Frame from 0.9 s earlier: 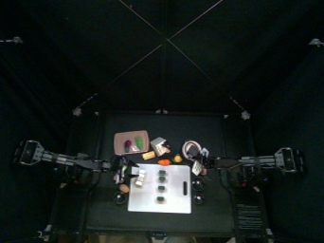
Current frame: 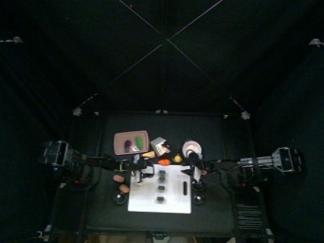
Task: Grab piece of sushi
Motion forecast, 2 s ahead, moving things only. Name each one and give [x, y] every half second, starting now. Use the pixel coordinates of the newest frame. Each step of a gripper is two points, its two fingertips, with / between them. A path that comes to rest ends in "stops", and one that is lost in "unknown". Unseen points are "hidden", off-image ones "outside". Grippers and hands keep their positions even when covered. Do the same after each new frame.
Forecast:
left gripper: [153, 176]/[154, 167] [160, 176]/[161, 167] [163, 176]/[163, 169] [163, 174]/[164, 169] [164, 174]/[165, 168]

